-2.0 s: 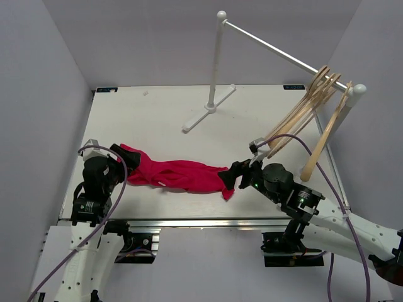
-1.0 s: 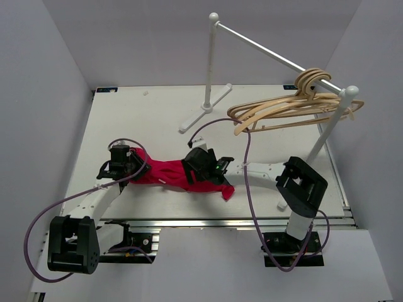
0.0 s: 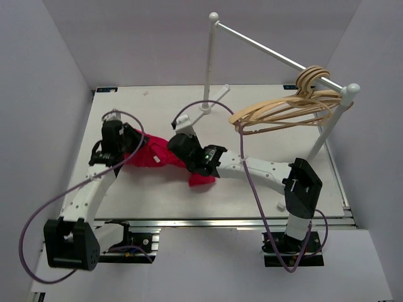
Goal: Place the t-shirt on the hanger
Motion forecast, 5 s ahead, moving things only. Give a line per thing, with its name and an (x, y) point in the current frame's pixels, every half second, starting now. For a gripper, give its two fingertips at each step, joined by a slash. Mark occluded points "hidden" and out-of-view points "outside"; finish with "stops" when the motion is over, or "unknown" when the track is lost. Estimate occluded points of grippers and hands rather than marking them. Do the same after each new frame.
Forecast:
red t-shirt: (167, 156) (171, 154) (176, 153) (176, 153) (176, 154) (175, 158) (176, 161) stops
single beige hanger: (295, 112) (294, 114) (294, 116) (295, 116) (295, 116) (296, 117) (298, 117) (298, 117) (300, 117) stops
robot's left gripper: (147, 139)/(148, 138) (141, 77)/(148, 74) (137, 170)/(152, 159) (141, 179)/(153, 169) (149, 168)/(149, 168) (130, 168)/(136, 162) (127, 157)/(142, 144) (133, 154)/(149, 143) (137, 156)/(152, 145) stops
robot's right gripper: (190, 146)/(190, 146) (197, 89)/(197, 89) (203, 179)/(204, 178) (201, 191)/(214, 183) (200, 193)/(200, 193) (187, 208)/(195, 201) (198, 154)/(218, 143) (286, 125)/(311, 131) (274, 115)/(301, 121) (270, 104)/(296, 110) (295, 113)/(319, 122)

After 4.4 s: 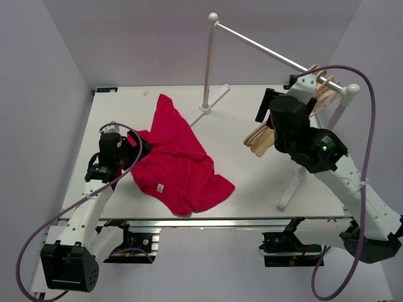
single beige hanger: (302, 118) (302, 120) (302, 122) (302, 124) (307, 124) (312, 125) (316, 148) (317, 165) (322, 151) (327, 166) (349, 158)
bunch of beige hangers: (293, 112) (293, 113) (292, 114) (291, 115) (293, 116) (296, 117) (300, 120) stops
robot's right gripper: (266, 106)/(291, 111) (291, 110)/(315, 118) (296, 114)/(317, 121) (305, 115)/(315, 119) (307, 114)/(310, 115) (312, 108)/(315, 108) (312, 138)/(316, 139) (315, 159)/(318, 160) (320, 130)/(324, 131) (323, 160)/(326, 161) (351, 158)/(355, 159)

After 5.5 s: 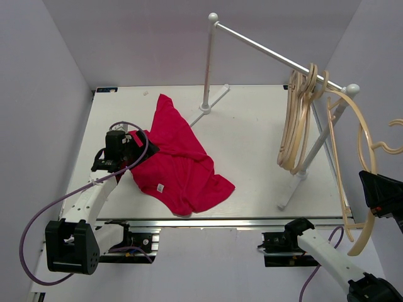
single beige hanger: (360, 160) (366, 151) (278, 143) (219, 154) (215, 169) (216, 185) (209, 190) (199, 187) (194, 187) (190, 182) (185, 179)
bunch of beige hangers: (300, 120) (293, 115) (292, 110) (295, 105) (296, 105) (294, 107) (293, 109) (292, 110) stops
robot's left gripper: (143, 158)/(158, 149) (144, 158)/(159, 148) (145, 162)/(160, 153) (134, 190)/(146, 179) (137, 190)/(141, 187) (142, 186)/(142, 186) (143, 173)/(143, 173) (143, 173)/(143, 173) (143, 169)/(143, 169) (144, 161)/(144, 161) (146, 152)/(146, 152)
robot's right gripper: (362, 169)/(366, 169) (372, 162)/(376, 162) (270, 124)/(273, 123) (211, 157)/(212, 155) (219, 166)/(220, 164) (220, 181)/(221, 179) (211, 192)/(212, 190) (200, 189)/(201, 186) (198, 193)/(199, 191) (191, 184)/(192, 182) (181, 182)/(182, 180)

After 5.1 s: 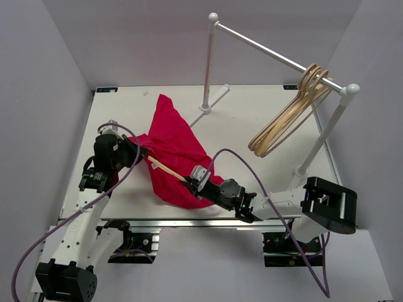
red t-shirt: (179, 159) (181, 159) (181, 162) (174, 158) (181, 157) (181, 161) (176, 160) (173, 159) (164, 151) stops
single beige hanger: (184, 179) (178, 167) (180, 165) (186, 160) (196, 151) (196, 156) (193, 152) (186, 134) (169, 110) (170, 106) (171, 107)
bunch of beige hangers: (292, 113) (291, 113) (291, 115) (292, 115) (300, 119) (300, 119) (299, 116) (291, 107) (287, 108) (276, 97) (275, 100)
robot's left gripper: (148, 150)/(148, 150) (157, 147)/(157, 147) (161, 143)/(176, 139) (152, 104)/(171, 110) (169, 104)/(174, 131) (165, 125)/(164, 151) (163, 141)/(163, 145) (156, 130)/(158, 133) (145, 111)/(146, 112) stops
robot's right gripper: (179, 179)/(180, 177) (173, 165)/(175, 163) (178, 166)/(179, 164) (186, 160)/(187, 158) (195, 148)/(197, 146) (193, 155)/(194, 153) (190, 151)/(191, 149) (181, 136)/(195, 120) (175, 149)/(191, 138) (170, 145)/(189, 143) (167, 144)/(186, 143)

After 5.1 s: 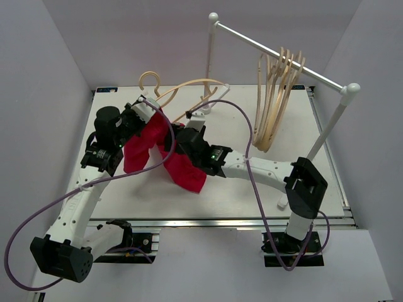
red t-shirt: (164, 150) (161, 148) (163, 143) (169, 138) (173, 142) (172, 143) (170, 144) (171, 149) (172, 154) (174, 157) (177, 158)
single beige hanger: (171, 107) (160, 106) (154, 112) (158, 118) (162, 128) (162, 130) (162, 132) (165, 137) (168, 143) (170, 147) (172, 144)
bunch of beige hangers: (275, 101) (284, 103) (281, 104) (280, 103) (281, 104) (281, 104) (281, 104) (280, 104) stops
robot's left gripper: (145, 110)/(146, 112) (131, 110)/(133, 111) (129, 121)/(130, 122) (127, 129)/(129, 130) (128, 135)/(130, 136) (128, 136)/(129, 138) (130, 139)/(131, 140) (142, 145)/(143, 147) (145, 147)/(145, 148) (147, 148)/(148, 150) (151, 145)/(152, 147)
robot's right gripper: (166, 139)/(185, 139) (187, 151)/(197, 151) (209, 122)/(209, 122) (209, 105)/(209, 105) (215, 105)/(215, 105) (216, 103)/(216, 103) (181, 113)/(181, 113) (165, 126)/(173, 117) (198, 134)/(206, 116) (196, 150)/(198, 136) (187, 149)/(187, 147)

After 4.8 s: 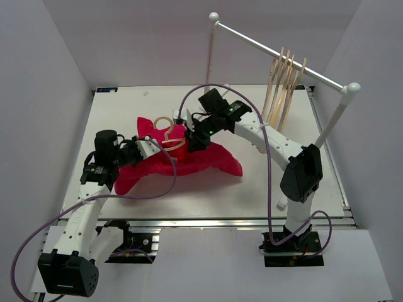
red t-shirt: (174, 157) (181, 159) (187, 154) (189, 123) (195, 100) (184, 118) (172, 139) (187, 120) (207, 126) (214, 131) (219, 124)
single beige hanger: (170, 147) (176, 140) (184, 130) (190, 95) (210, 60) (186, 83) (158, 111) (196, 86) (224, 88) (238, 93) (250, 86)
robot's left gripper: (150, 146)/(151, 147) (142, 139)/(148, 151) (128, 120)/(145, 137) (103, 55)/(132, 63) (113, 76)/(136, 75) (113, 95)/(134, 90) (100, 104)/(122, 97) (94, 109)/(115, 100) (102, 110)/(123, 102) (109, 112)/(130, 105) (113, 110)/(133, 103)
robot's right gripper: (188, 151)/(188, 148) (197, 144)/(198, 142) (208, 136)/(208, 134) (214, 105)/(216, 104) (237, 75)/(239, 74) (223, 91)/(224, 90) (181, 114)/(182, 112) (214, 105)/(215, 104) (243, 102)/(244, 102) (256, 111)/(258, 110) (270, 104)/(271, 104)

